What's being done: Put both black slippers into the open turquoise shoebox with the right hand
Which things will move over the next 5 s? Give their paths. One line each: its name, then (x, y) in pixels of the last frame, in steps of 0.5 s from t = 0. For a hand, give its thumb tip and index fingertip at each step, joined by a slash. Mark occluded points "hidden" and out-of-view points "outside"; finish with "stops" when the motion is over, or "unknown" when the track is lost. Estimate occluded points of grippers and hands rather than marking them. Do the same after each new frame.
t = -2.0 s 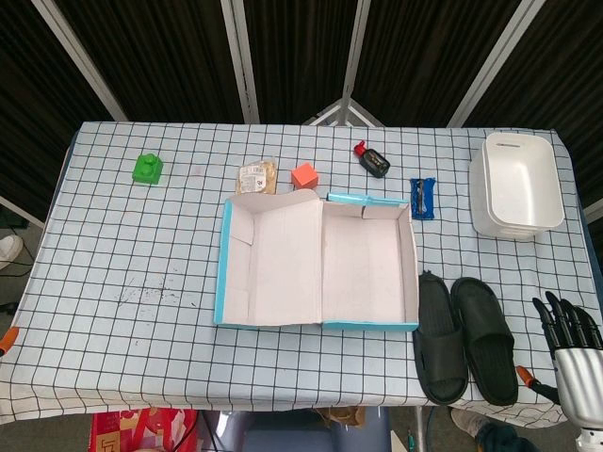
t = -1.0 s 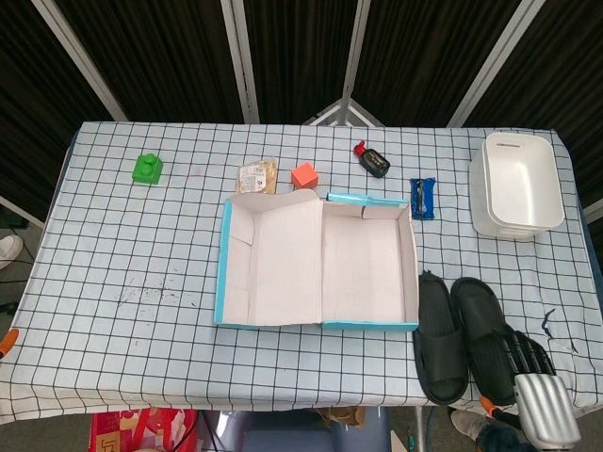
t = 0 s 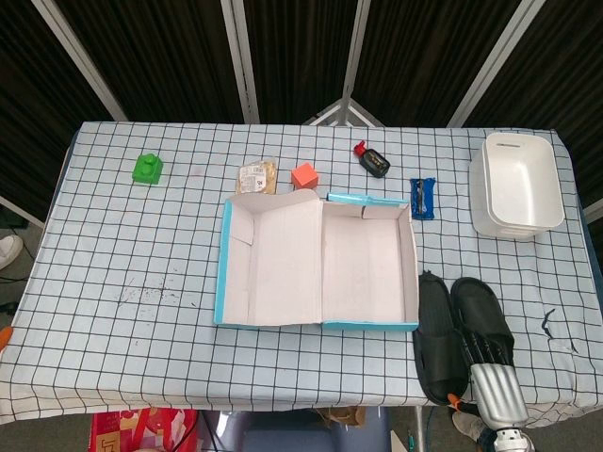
black slipper: (440, 339) (440, 339) (440, 339) (440, 341) (440, 341) (441, 341) (445, 336) (463, 297) (418, 275) (373, 262) (358, 246)
right robot hand: (449, 395)/(455, 330) (441, 390)/(444, 328) (446, 383)/(452, 326) (444, 385)/(450, 330) (439, 383)/(447, 333) (440, 384)/(447, 337) (448, 382)/(453, 334) (464, 348)/(472, 297) (421, 324)/(423, 270) (375, 305)/(375, 254) (354, 281)/(366, 233)

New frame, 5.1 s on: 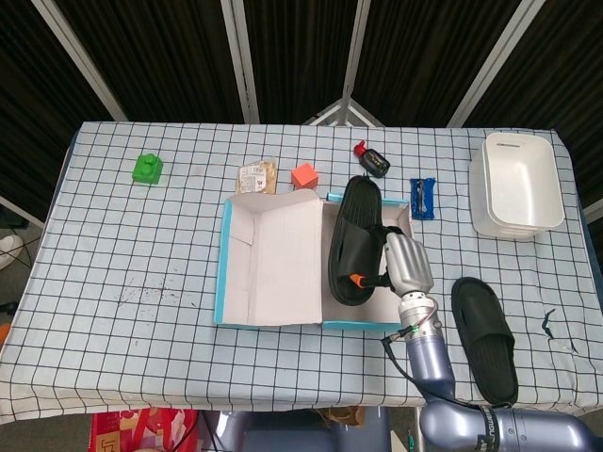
black slipper: (356, 242) (345, 253) (330, 260) (328, 264) (332, 265) (334, 268) stops
right robot hand: (351, 276)/(367, 229) (340, 281)/(361, 238) (328, 284)/(346, 243) (329, 290)/(343, 251) (333, 296)/(346, 256) (336, 301)/(346, 259) (336, 304)/(344, 261) (337, 306)/(343, 257) (341, 307)/(342, 250) (347, 310)/(344, 253) (386, 296)/(389, 231)

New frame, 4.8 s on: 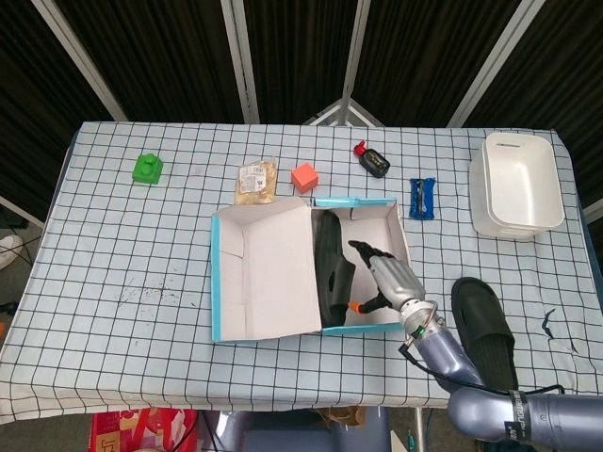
black slipper: (485, 340) (485, 340) (485, 340) (485, 340) (485, 340) (485, 340) (489, 340) (501, 342) (505, 331) (465, 310) (427, 289)
right robot hand: (350, 303)/(350, 242) (441, 285)/(448, 214) (528, 327)/(527, 262) (514, 331)/(510, 272) (509, 335)/(504, 281) (504, 338)/(499, 289) (503, 332)/(498, 303) (513, 327)/(512, 313) (513, 313)/(512, 300) (477, 289)/(475, 277) (437, 266)/(434, 256)

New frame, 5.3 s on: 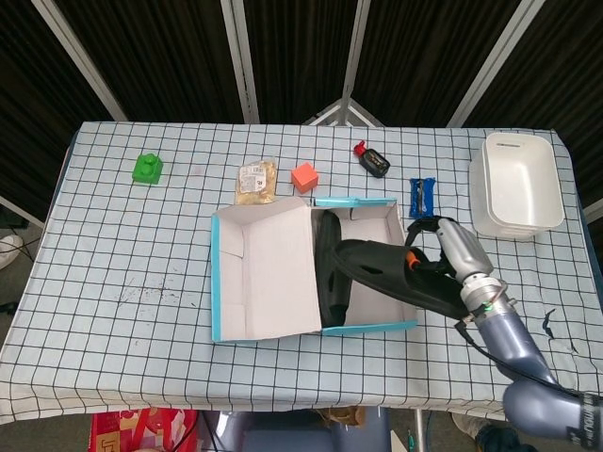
black slipper: (333, 270) (333, 270) (334, 270) (334, 270) (334, 270) (334, 270) (332, 270) (319, 268) (311, 267) stops
black slipper: (406, 277) (383, 254) (402, 247) (389, 262) (389, 262) (389, 264) (384, 271) (369, 277) (360, 278) (359, 277) (356, 275)
open turquoise shoebox: (312, 269) (312, 269) (313, 269) (312, 269) (312, 269) (313, 269) (310, 268) (300, 265) (293, 263) stops
right robot hand: (410, 253)/(407, 246) (392, 235)/(391, 231) (401, 238)/(402, 217) (387, 243)/(391, 212) (408, 248)/(410, 231) (416, 260)/(416, 253) (408, 272)/(408, 266) (389, 282)/(389, 276) (374, 277)/(375, 271) (359, 268)/(361, 262) (349, 268)/(351, 262)

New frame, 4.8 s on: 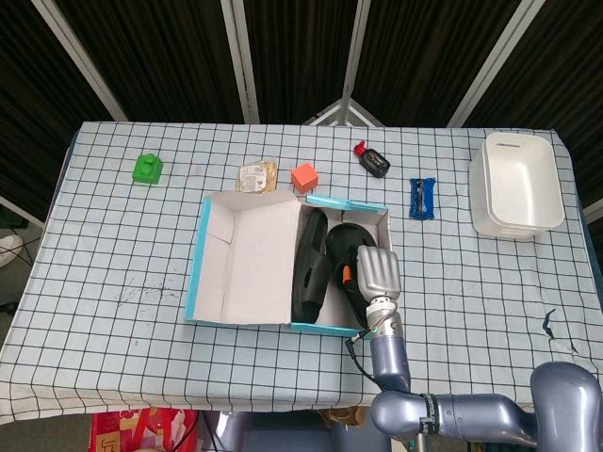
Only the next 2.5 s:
black slipper: (358, 277) (352, 273) (351, 272) (348, 266) stops
right robot hand: (347, 266)/(350, 261) (351, 271)/(354, 265) (349, 276)/(351, 269) (336, 267)/(337, 256) (380, 274)/(378, 236) (484, 323)/(494, 263)

